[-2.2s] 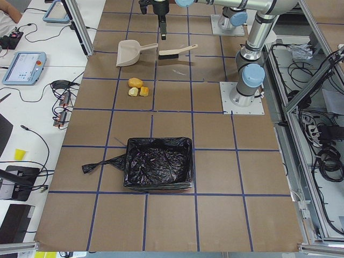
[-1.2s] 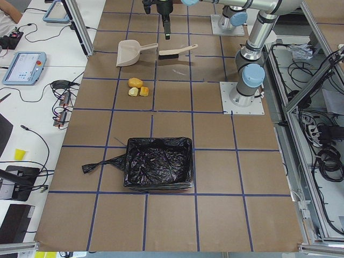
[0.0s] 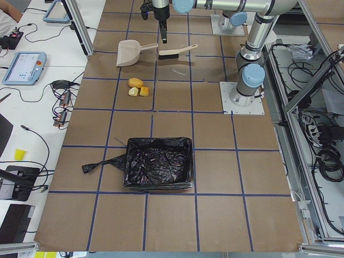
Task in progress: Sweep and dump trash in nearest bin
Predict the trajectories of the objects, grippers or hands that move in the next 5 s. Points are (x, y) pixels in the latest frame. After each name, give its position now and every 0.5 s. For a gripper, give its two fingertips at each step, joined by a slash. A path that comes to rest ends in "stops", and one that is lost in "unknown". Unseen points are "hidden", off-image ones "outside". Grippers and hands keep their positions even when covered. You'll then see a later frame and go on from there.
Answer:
robot's left gripper: (164, 43)/(164, 33) (159, 40)/(160, 30) (153, 42)/(153, 32) (145, 47)/(145, 36) (145, 49)/(144, 38) (148, 49)/(148, 39) (151, 51)/(151, 42) (152, 51)/(152, 43) (152, 51)/(152, 44) (152, 50)/(152, 46) (150, 47)/(150, 44)

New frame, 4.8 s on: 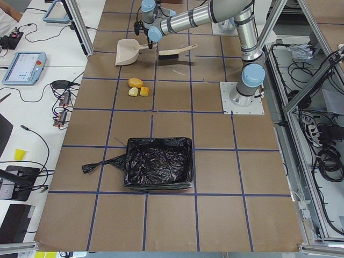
beige dustpan: (131, 51) (125, 52) (119, 52) (115, 55) (119, 65) (120, 69) (122, 73) (124, 76) (125, 78) (129, 83) (131, 92)
beige hand brush with black bristles: (175, 53) (175, 53) (175, 53) (175, 53) (175, 53) hidden hidden hidden (169, 41) (160, 38) (156, 43)
robot's left gripper: (151, 49)/(151, 45) (147, 47)/(147, 43) (140, 50)/(140, 46) (139, 57)/(140, 53) (143, 68)/(144, 64) (146, 73)/(148, 69) (145, 80)/(148, 77) (144, 84)/(148, 80) (144, 87)/(148, 84) (147, 94)/(151, 91) (144, 107)/(149, 105)
robot's right gripper: (158, 5)/outside (161, 8)/(160, 0) (168, 18)/(167, 11) (179, 33)/(177, 25) (188, 45)/(185, 38) (193, 51)/(189, 44) (194, 51)/(192, 46) (192, 49)/(190, 47) (184, 42)/(184, 40) (178, 44)/(179, 42) (170, 54)/(172, 52)

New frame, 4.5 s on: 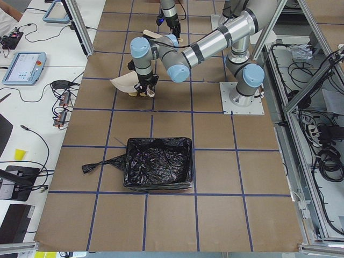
beige dustpan: (130, 83) (131, 92) (133, 102) (135, 109) (138, 110) (140, 110) stops
beige hand brush with black bristles: (160, 38) (156, 43) (152, 49) (149, 55) (149, 60) (149, 66) hidden hidden hidden hidden (146, 94)
golden-brown potato: hidden hidden hidden hidden hidden hidden hidden hidden (134, 87) (136, 91) (137, 97)
pale yellow bread chunk: (133, 92) hidden hidden hidden hidden (133, 92) (133, 93) (132, 94) (131, 95) (130, 99) (128, 103)
orange-yellow bread chunk: (144, 91) hidden hidden hidden hidden (153, 95) stops
robot's left gripper: (147, 94)/(151, 91) (144, 107)/(149, 105) (143, 123)/(148, 121) (145, 127)/(151, 124) (148, 126)/(153, 124) (149, 128)/(155, 125) stops
robot's right gripper: (178, 44)/(179, 42) (170, 54)/(172, 52) (165, 63)/(168, 60) (164, 64)/(167, 61) (163, 65)/(165, 63) (164, 75)/(167, 73) (165, 79)/(168, 76) (164, 82)/(166, 80) (165, 86)/(166, 83) (171, 94)/(172, 91) (173, 94)/(173, 91)

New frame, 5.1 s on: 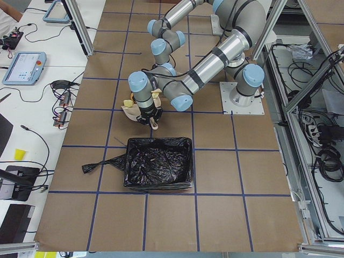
beige dustpan: (141, 110) (141, 110) (140, 109) (140, 109) (138, 109) (136, 108) (134, 104) (133, 96) (145, 112) (159, 131) (173, 151)
beige hand brush with black bristles: (146, 94) (143, 90) (140, 86) (137, 82) (141, 78) (147, 62) (155, 49) (169, 45) (172, 46) (174, 47) (175, 49)
golden-brown potato: (138, 97) (138, 99) (138, 101) (138, 103) (137, 102) (134, 101) (133, 99) (134, 96) (148, 114) (163, 134) (178, 154)
pale yellow bread chunk: (128, 103) (127, 103) (127, 103) (126, 103) (125, 103) (122, 103) (119, 102) (117, 98) (131, 117) (147, 138) (163, 160)
orange-yellow bread chunk: (155, 96) hidden hidden hidden hidden hidden (142, 89) (138, 82) (151, 99) (165, 120) (179, 140)
robot's left gripper: (151, 126)/(156, 123) (151, 126)/(156, 124) (151, 126)/(156, 123) (151, 125)/(156, 123) (151, 124)/(156, 121) (151, 123)/(155, 120) (153, 123)/(158, 120) (156, 118)/(161, 114) (168, 129)/(172, 124) (192, 149)/(195, 143) (207, 166)/(210, 160)
robot's right gripper: (173, 94)/(173, 91) (173, 92)/(172, 89) (169, 93)/(167, 91) (165, 85)/(165, 83) (166, 83)/(167, 81) (163, 69)/(164, 67) (174, 53)/(175, 50) (189, 44)/(189, 42) (194, 41)/(193, 39) (194, 45)/(194, 42) (194, 46)/(194, 43)

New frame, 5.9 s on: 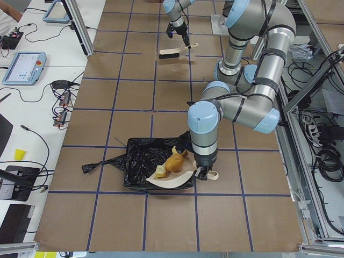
beige dustpan: (176, 172) (176, 174) (175, 174) (175, 172) (174, 170) (158, 154) (140, 137) (122, 106) (115, 92) (118, 79) (124, 66)
golden-brown potato: (174, 163) (156, 161) (149, 161) stops
pale yellow bread chunk: (160, 171) (148, 173) (144, 174) stops
orange-yellow bread chunk: (179, 151) (179, 156) (171, 156) (160, 153) (149, 151) stops
robot's left gripper: (205, 178)/(209, 172) (202, 181)/(206, 175) (198, 176)/(203, 170) (193, 168)/(198, 163) (196, 168)/(202, 163) (181, 154)/(187, 150) (161, 141)/(168, 138) (142, 116)/(148, 113) (134, 100)/(138, 97) (132, 84)/(135, 80) (140, 63)/(141, 59)
robot's right gripper: (190, 49)/(189, 42) (176, 36)/(174, 29) (165, 9)/(164, 2) outside outside stops

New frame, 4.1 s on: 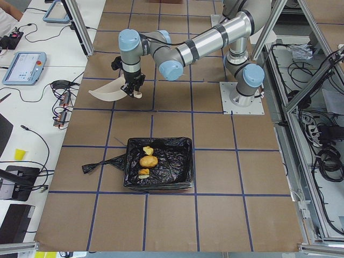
beige dustpan: (114, 90) (119, 77) (125, 63) (130, 50) (134, 49) (137, 49) stops
robot's left gripper: (133, 96)/(137, 93) (133, 80)/(136, 76) (142, 59)/(143, 55) (149, 50)/(150, 46) (154, 47)/(155, 44) (152, 46)/(153, 40) (154, 44)/(154, 34) (163, 35)/(163, 25) stops

